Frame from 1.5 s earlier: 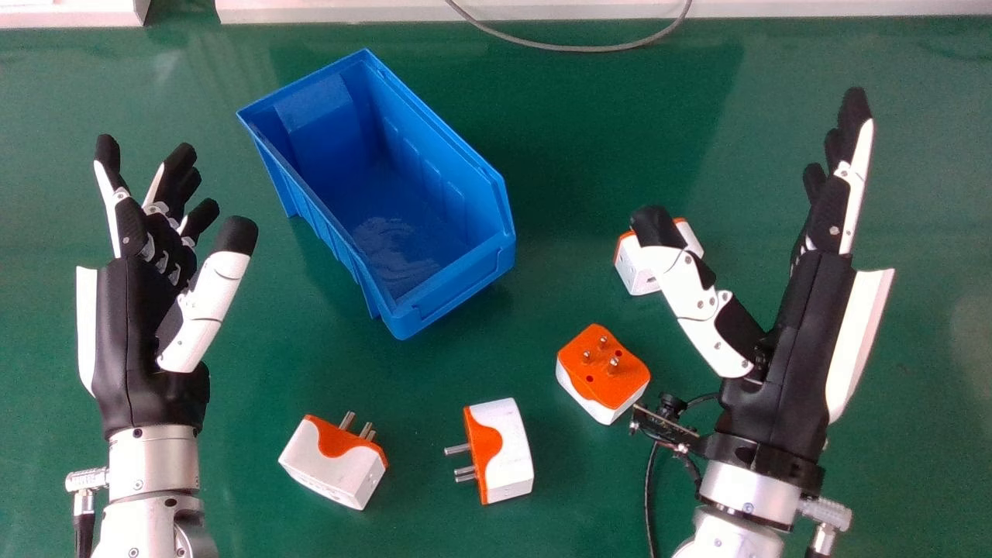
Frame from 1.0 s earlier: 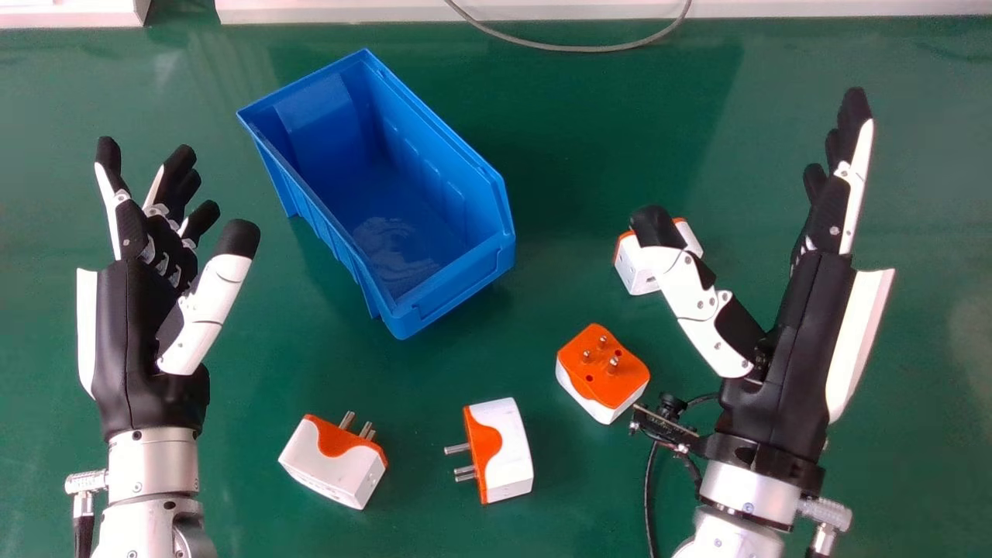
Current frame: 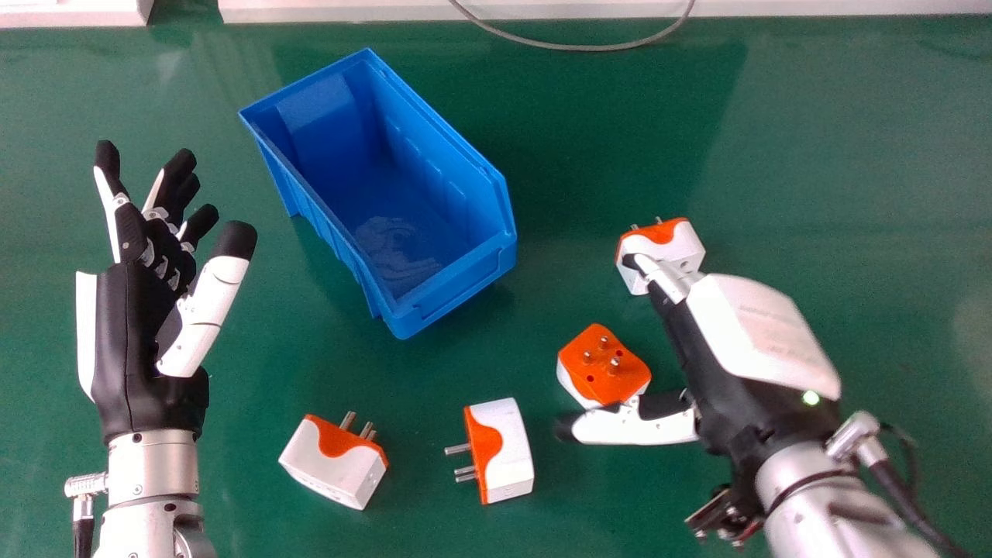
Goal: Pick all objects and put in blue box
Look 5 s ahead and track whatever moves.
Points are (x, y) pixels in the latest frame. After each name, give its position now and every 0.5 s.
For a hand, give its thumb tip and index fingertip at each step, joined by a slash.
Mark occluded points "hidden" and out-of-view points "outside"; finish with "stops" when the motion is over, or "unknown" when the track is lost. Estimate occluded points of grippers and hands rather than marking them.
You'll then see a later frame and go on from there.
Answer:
white and orange plug adapter: (603, 374) (603, 374) (603, 374) (603, 352) (594, 380) (584, 347) (536, 236) (434, 160) (391, 201) stops
left robot hand: (240, 228)/(105, 146) (243, 223)/(107, 139) (246, 219)/(109, 133) (248, 219)/(109, 130) (246, 222)/(109, 135) (245, 225)/(109, 138) (243, 223)/(105, 136) (250, 214)/(107, 127) (248, 208)/(104, 115) (251, 209)/(109, 116) (249, 212)/(110, 121)
right robot hand: (560, 428)/(626, 260) (563, 438)/(597, 277) (567, 448)/(567, 295) (560, 386)/(567, 291) (543, 409)/(555, 327) (530, 378)/(546, 287) (481, 282)/(490, 167) (384, 205)/(378, 101) (378, 192)/(367, 112) (396, 232)/(370, 117) (459, 385)/(395, 201)

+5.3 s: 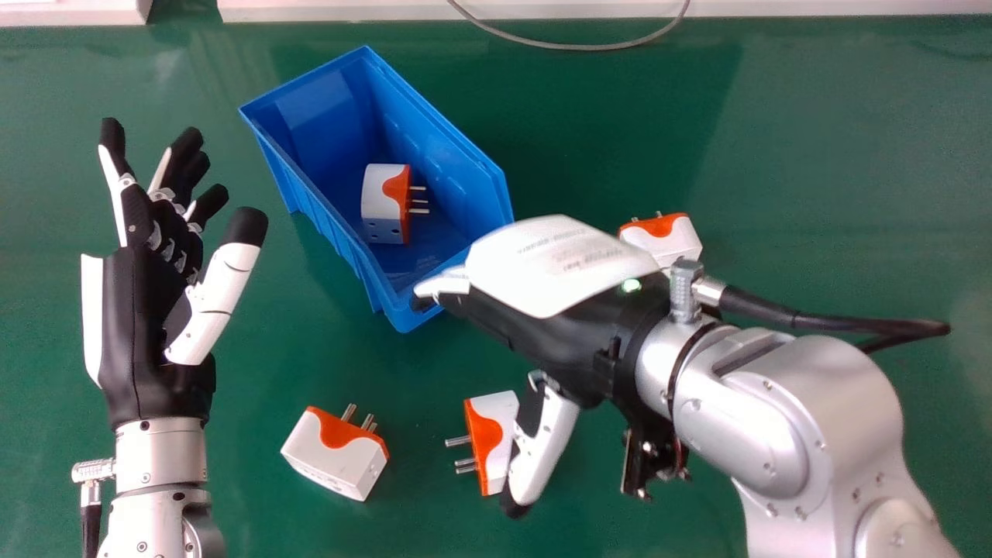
white and orange plug adapter: (498, 446) (498, 446) (513, 491) (487, 431) (460, 361) (508, 335) stops
right robot hand: (513, 510)/(415, 302) (499, 550)/(423, 364) (491, 552)/(456, 456) (465, 488)/(427, 379) (432, 386)/(401, 287) (411, 217)/(400, 115) (399, 225)/(382, 122) (450, 369)/(414, 269) (429, 522)/(330, 341) (413, 554)/(297, 380) (405, 556)/(285, 417)

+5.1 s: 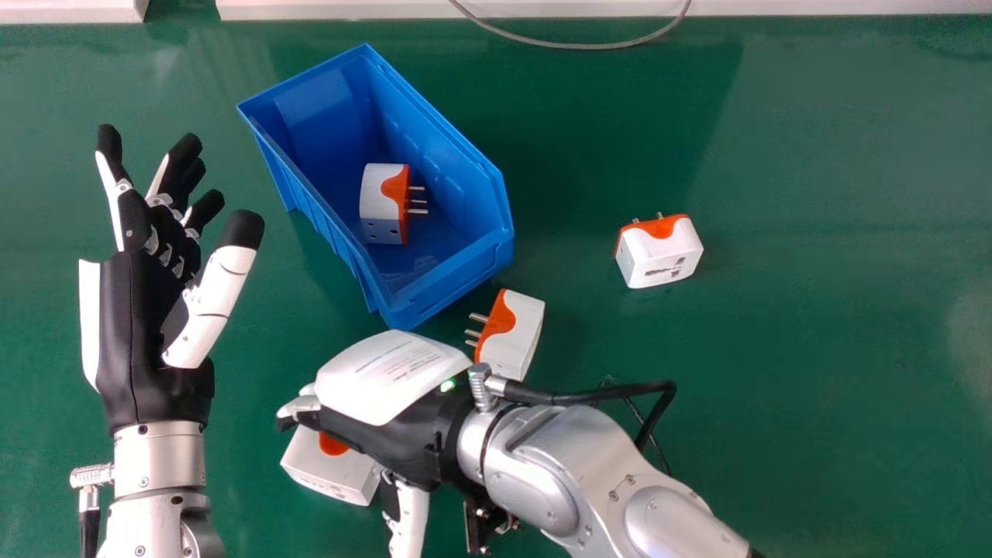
white and orange plug adapter: (336, 453) (340, 467) (344, 480) (347, 494) (328, 489) (322, 487) (323, 487) (332, 491) (332, 466) (371, 384) (440, 270)
right robot hand: (403, 556)/(282, 425) (376, 549)/(278, 436) (348, 540)/(274, 446) (321, 532)/(270, 457) (392, 556)/(273, 441) (399, 556)/(270, 426) (347, 551)/(267, 455) (322, 553)/(265, 470) (308, 531)/(254, 435) (342, 452)/(298, 342) (403, 332)/(381, 226)

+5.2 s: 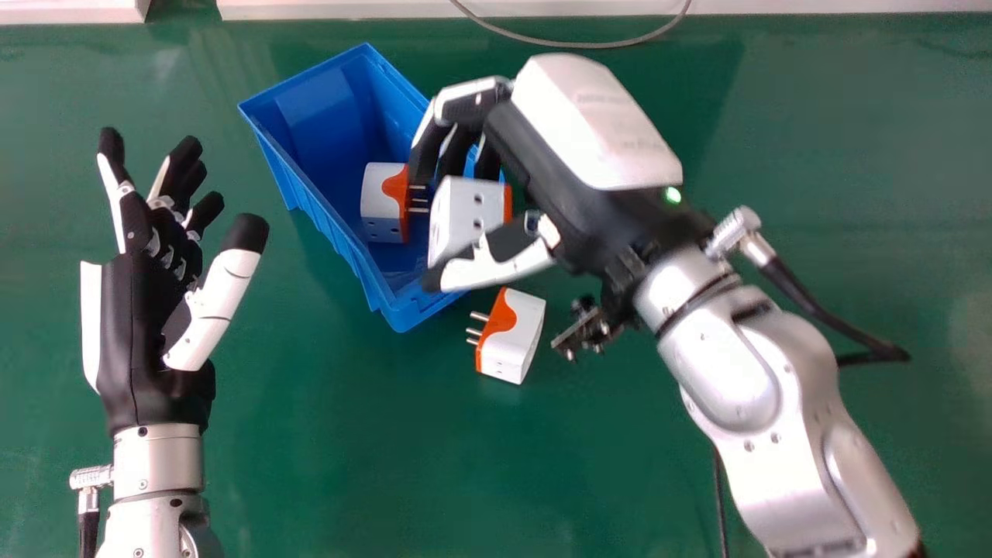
white and orange plug adapter: (389, 203) (386, 201) (383, 199) (382, 195) (382, 191) (381, 188) (381, 188) (379, 189) (371, 192) (385, 188) (380, 188)
white and orange plug adapter: (470, 222) (454, 220) (439, 219) (428, 225) (418, 234) (411, 240) (411, 240) (408, 242) (402, 246) (416, 241) (411, 242)
white and orange plug adapter: hidden hidden (662, 246) (662, 246) (662, 246) (662, 246) (661, 247) (653, 251) (634, 262) (600, 272) (583, 247)
right robot hand: (428, 281)/(417, 178) (417, 255)/(396, 156) (405, 230)/(375, 135) (458, 233)/(446, 103) (526, 244)/(541, 69) (592, 268)/(621, 71) (634, 330)/(636, 188) (624, 315)/(622, 202) (601, 297)/(601, 224) (570, 310)/(568, 234) (553, 286)/(554, 205)

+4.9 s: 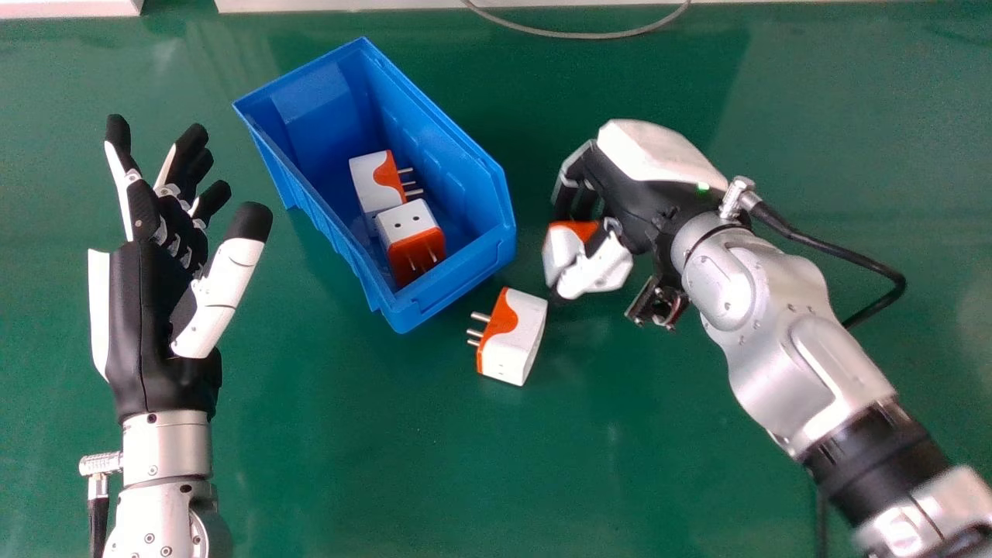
white and orange plug adapter: (380, 188) (380, 188) (380, 188) (380, 188) (380, 188) (380, 188) (376, 188) (369, 188) (362, 188) (351, 188) (337, 188)
white and orange plug adapter: (411, 242) (411, 242) (411, 242) (411, 243) (412, 246) (412, 246) (410, 245) (406, 241) (402, 238) (394, 236) (384, 233)
white and orange plug adapter: (586, 257) (570, 205) (526, 175) (428, 143) (414, 159) (407, 174) (401, 179) (395, 176) (388, 174) (379, 173) (366, 172)
blue plastic bin: (378, 184) (378, 184) (378, 184) (378, 184) (378, 184) (378, 184) (375, 183) (370, 181) (365, 179) (355, 178) (342, 177)
right robot hand: (556, 296)/(558, 214) (538, 245)/(538, 167) (497, 217)/(491, 135) (398, 189)/(390, 100) (389, 202)/(376, 110) (380, 226)/(351, 31) (394, 273)/(370, 43) (423, 336)/(417, 114) (452, 398)/(465, 185) (472, 417)/(478, 211) (486, 406)/(467, 205)

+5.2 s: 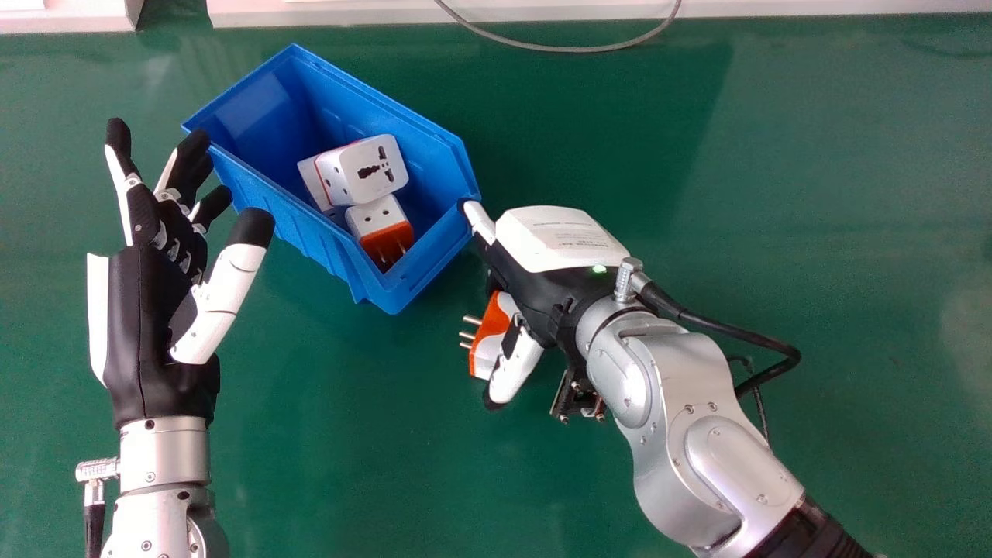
white and orange plug adapter: (501, 339) (498, 364) (493, 362) (477, 324) (452, 232) (392, 126) (383, 134) (388, 167) (393, 201) (396, 208) (398, 209)
white and orange plug adapter: (380, 233) (370, 231) (369, 232) (364, 236) (364, 236) (364, 236) (361, 236) (357, 237) stops
right robot hand: (491, 401)/(463, 203) (479, 408)/(454, 203) (472, 405)/(451, 220) (450, 372)/(441, 258) (416, 292)/(419, 174) (353, 183)/(350, 65) (336, 183)/(313, 33) (331, 209)/(283, 18) (325, 235)/(254, 3) (469, 220)/(504, 37) (651, 194)/(823, 84)

